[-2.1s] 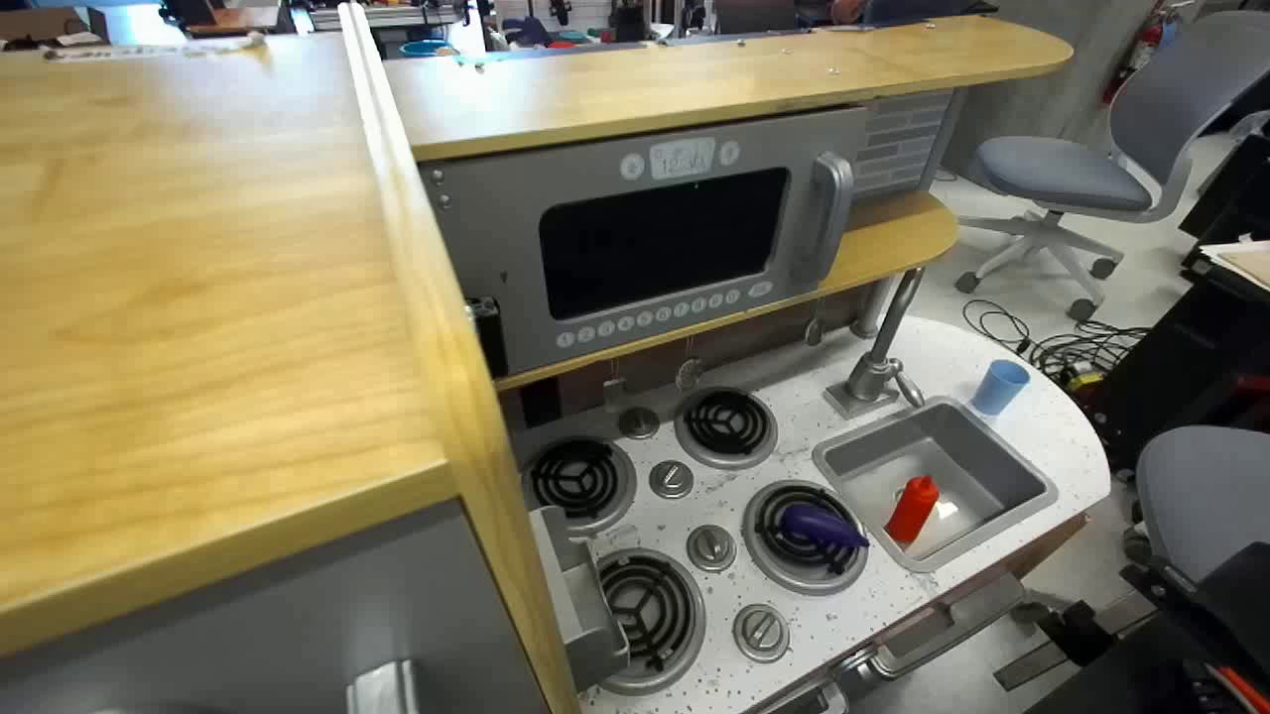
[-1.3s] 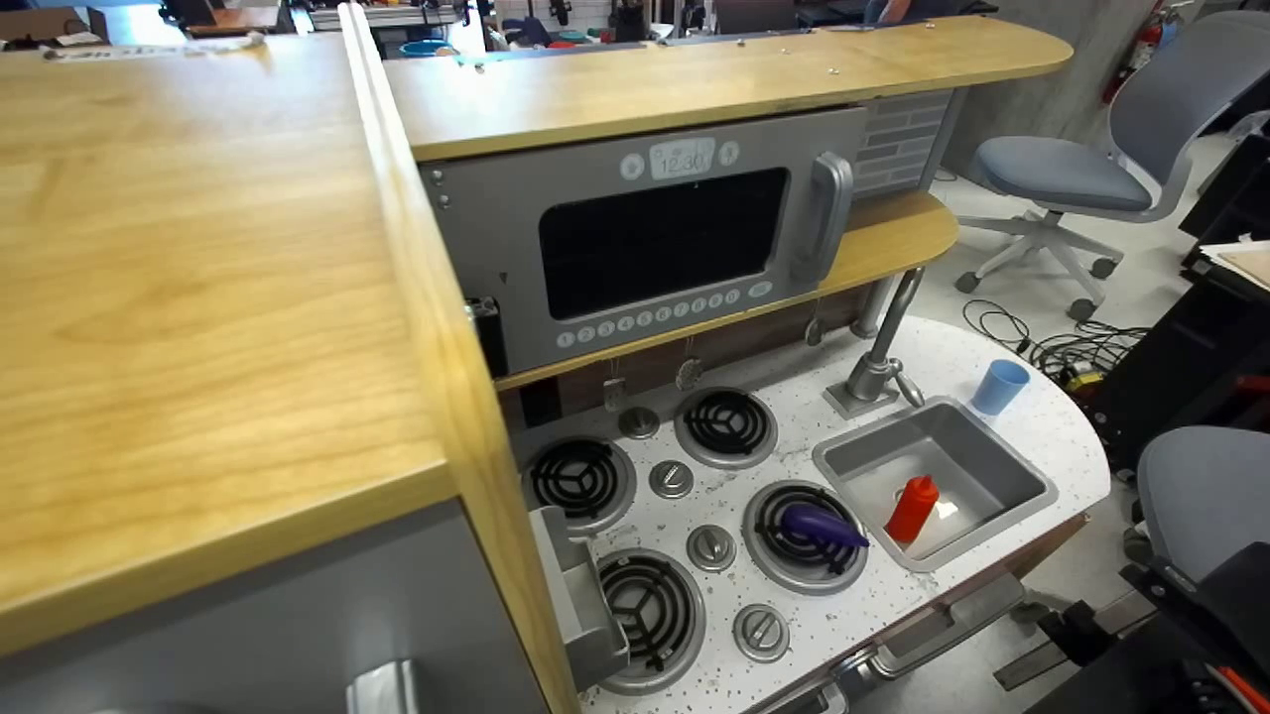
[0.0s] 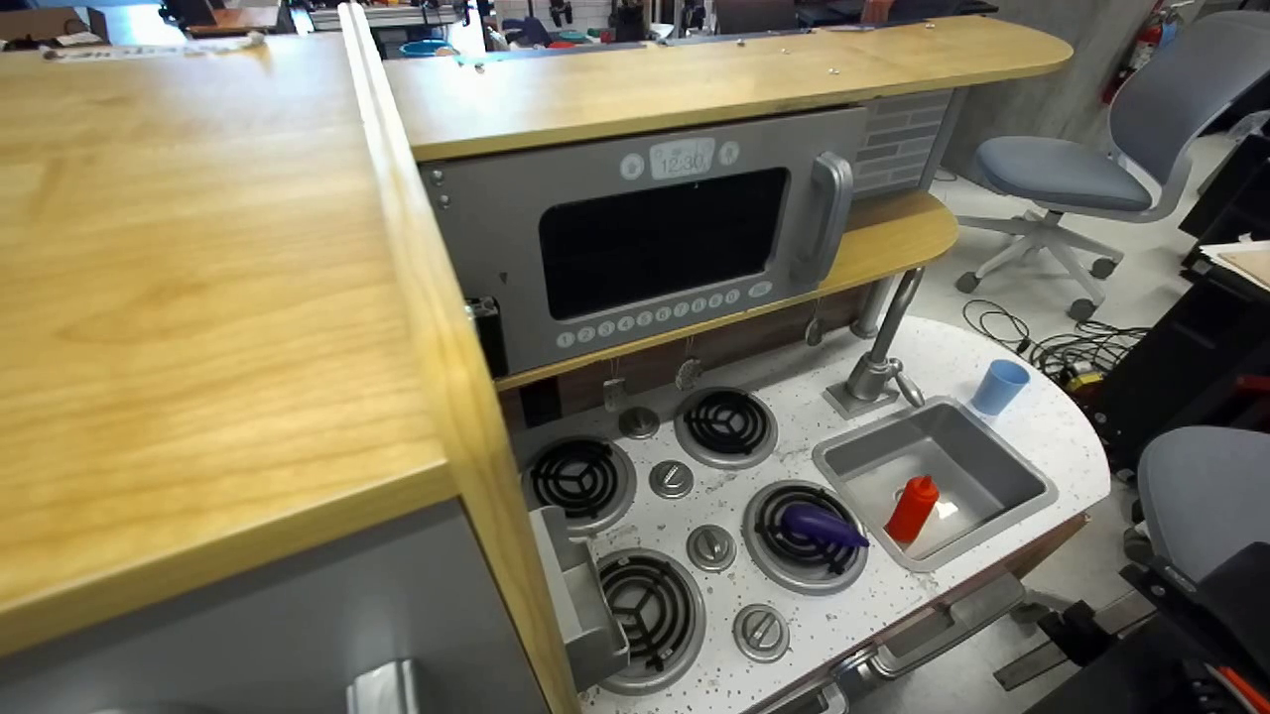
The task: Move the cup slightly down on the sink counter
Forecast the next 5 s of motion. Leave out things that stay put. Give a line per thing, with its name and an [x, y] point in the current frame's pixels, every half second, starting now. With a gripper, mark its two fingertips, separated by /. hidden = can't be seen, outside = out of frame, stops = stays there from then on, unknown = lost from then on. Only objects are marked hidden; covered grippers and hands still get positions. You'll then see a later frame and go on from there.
gripper: outside outside outside outside/[1216, 80] [1197, 167]/[1125, 189] [1171, 224]/[1100, 244] [1132, 265]/[1071, 285] [1085, 308]/[1037, 335] [1059, 356]/[1018, 386] [1028, 361]/[991, 393] [1010, 367]/[975, 399]

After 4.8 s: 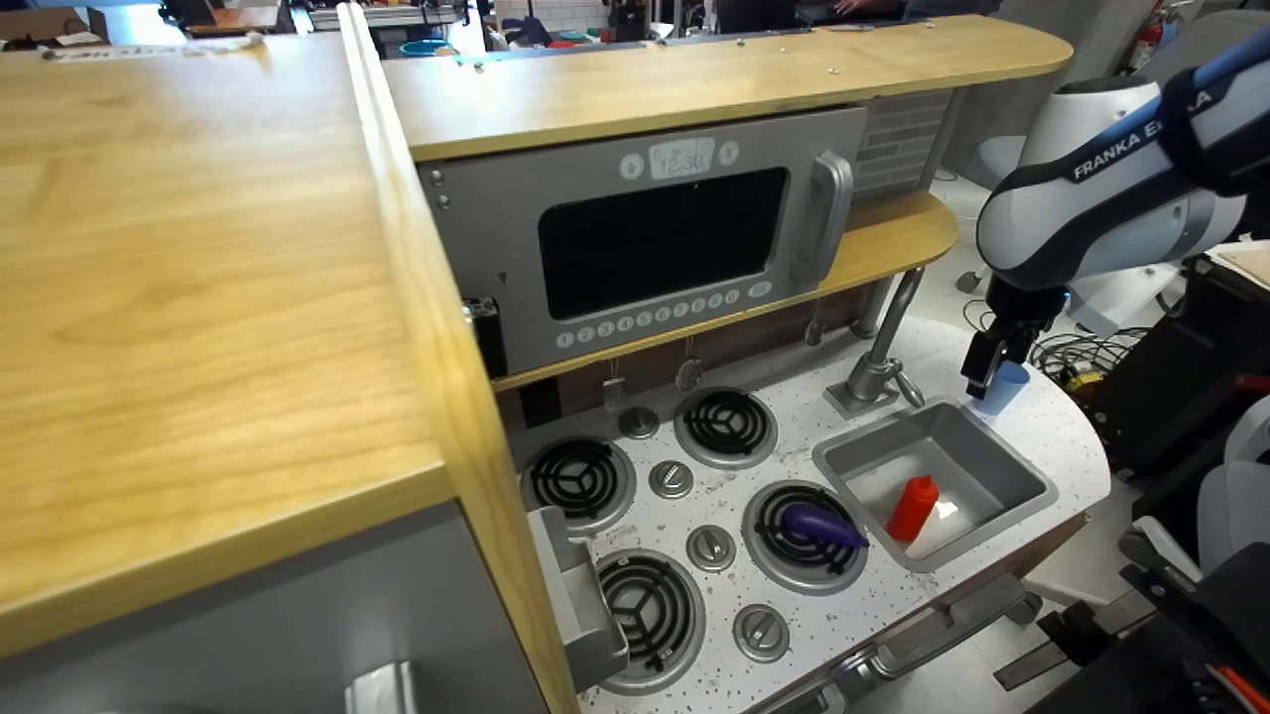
light blue plastic cup: [1000, 387] [1000, 387] [1001, 386] [1009, 383] [1032, 384] [1056, 397] [1070, 420] [1073, 439] [1064, 443] stops
gripper: [1013, 363]/[978, 395] [1006, 371]/[971, 403] [1001, 386]/[975, 407] [997, 385]/[992, 389] [1031, 383]/[1030, 384] [1053, 394]/[1052, 395] [1067, 417]/[1066, 418] [1080, 443]/[1079, 444] [1058, 432]/[1057, 433] [1057, 439]/[1056, 441] [1066, 425]/[1051, 444]

